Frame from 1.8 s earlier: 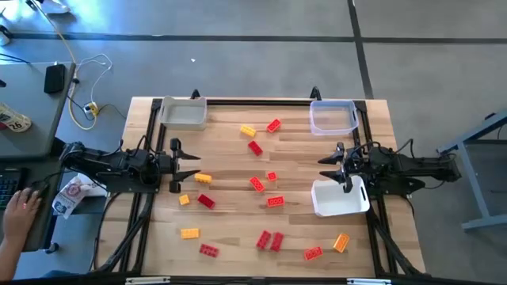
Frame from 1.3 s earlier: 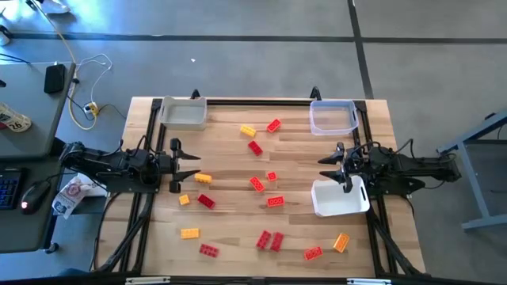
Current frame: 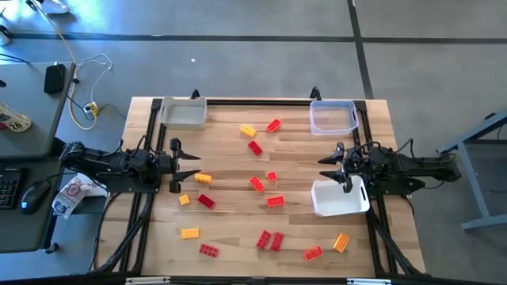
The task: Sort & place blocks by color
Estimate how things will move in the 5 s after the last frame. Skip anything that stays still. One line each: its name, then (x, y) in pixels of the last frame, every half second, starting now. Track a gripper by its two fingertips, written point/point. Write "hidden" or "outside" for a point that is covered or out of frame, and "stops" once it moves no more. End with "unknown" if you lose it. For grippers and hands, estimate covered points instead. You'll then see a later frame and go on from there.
robot's right gripper: (320, 172)/(318, 163) (320, 172)/(318, 163) (320, 172)/(318, 163) (320, 172)/(318, 163) (320, 172)/(318, 163) (320, 172)/(318, 163) (320, 172)/(318, 163) (320, 172)/(318, 163) (320, 172)/(318, 163) (320, 171)/(318, 162) (327, 158)/(325, 148)

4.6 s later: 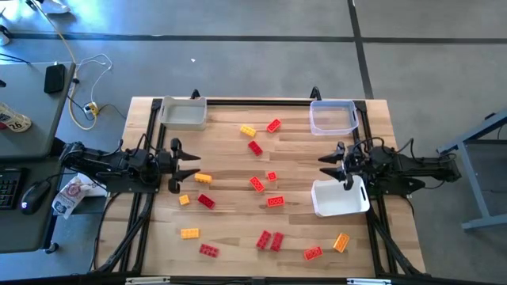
robot's right gripper: (320, 169)/(318, 160) (329, 153)/(328, 143) (335, 144)/(335, 134) (325, 140)/(326, 130) (294, 153)/(296, 141) (280, 166)/(281, 155) (269, 173)/(268, 163) (269, 179)/(267, 169) (272, 181)/(270, 172) (273, 181)/(271, 171) (272, 175)/(272, 170)

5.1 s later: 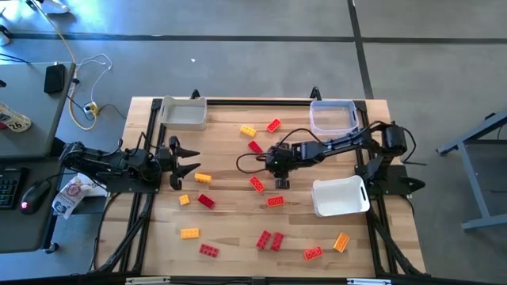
robot's left gripper: (200, 154)/(201, 164) (200, 154)/(201, 164) (200, 153)/(201, 163) (200, 154)/(201, 163) (200, 154)/(201, 164) (199, 154)/(200, 164) (203, 159)/(204, 170) (205, 165)/(205, 176) (205, 169)/(205, 178) (205, 173)/(204, 182) (204, 176)/(203, 181)
robot's right gripper: (272, 171)/(272, 166) (289, 129)/(292, 125) (319, 98)/(324, 95) (323, 111)/(328, 109) (324, 120)/(329, 118) (324, 122)/(331, 118) (325, 116)/(333, 113) (321, 109)/(329, 107) (309, 115)/(316, 111) (305, 117)/(312, 113) (297, 124)/(303, 119)

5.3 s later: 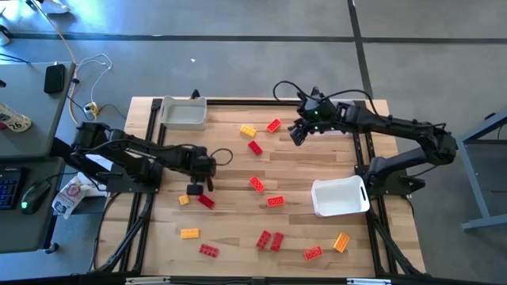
long yellow block: hidden hidden (200, 122) (192, 101) (191, 101) hidden hidden hidden (194, 116) (194, 116) hidden
robot's left gripper: (205, 173)/(205, 176) (207, 155)/(208, 158) (198, 117)/(200, 120) (190, 101)/(193, 103) (189, 102)/(192, 104) (189, 107)/(192, 108) (189, 108)/(194, 110) (189, 107)/(196, 110) (197, 97)/(203, 101) (198, 102)/(204, 106) (204, 113)/(209, 117)
robot's right gripper: (288, 129)/(293, 123) (277, 131)/(281, 123) (272, 132)/(275, 123) (265, 129)/(271, 118) (258, 140)/(264, 131) (257, 146)/(264, 137) (256, 151)/(262, 143) (253, 154)/(259, 146) (254, 155)/(260, 147) (255, 154)/(258, 150) (258, 158)/(261, 154)

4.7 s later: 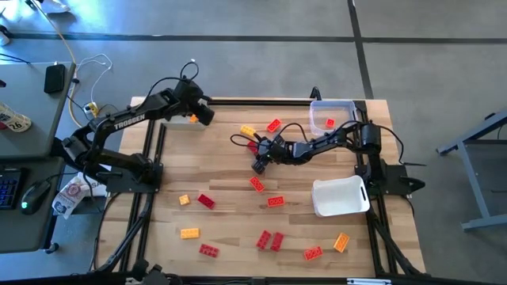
long red block: (254, 148) (265, 147) (288, 148) hidden (331, 197) (330, 198) (331, 201) (334, 204) stops
robot's left gripper: (200, 105)/(206, 109) (207, 120)/(212, 125) (215, 136)/(219, 142) (218, 144)/(221, 150) (218, 143)/(221, 150) (218, 144)/(221, 150) (209, 154)/(211, 161) (201, 176)/(201, 183) (187, 188)/(189, 195) (181, 194)/(184, 201) (184, 196)/(187, 203)
robot's right gripper: (255, 155)/(258, 151) (267, 156)/(270, 152) (292, 157)/(296, 153) (319, 174)/(324, 171) (334, 198)/(339, 194) (330, 205)/(337, 199) (327, 199)/(335, 193) (316, 174)/(323, 167) (311, 160)/(318, 153) (306, 158)/(312, 150) (305, 159)/(311, 151)

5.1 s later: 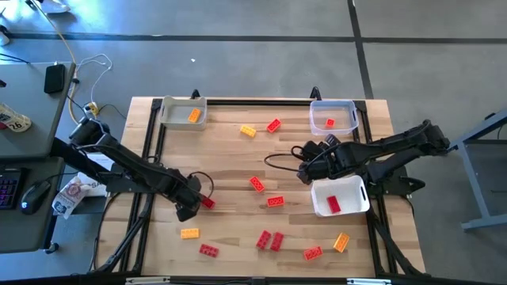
robot's left gripper: (184, 196)/(187, 203) (182, 197)/(185, 204) (181, 197)/(183, 203) (185, 194)/(186, 199) (195, 167)/(197, 172) (194, 129)/(198, 134) (189, 103)/(194, 106) (184, 104)/(189, 107) (189, 114)/(195, 116) (189, 114)/(197, 118) (196, 107)/(204, 111)
robot's right gripper: (305, 159)/(311, 151) (304, 159)/(310, 151) (303, 159)/(310, 151) (301, 155)/(308, 147) (289, 155)/(294, 146) (277, 148)/(282, 140) (260, 158)/(265, 149) (253, 175)/(257, 166) (253, 178)/(257, 170) (254, 184)/(258, 175) (253, 185)/(258, 178)

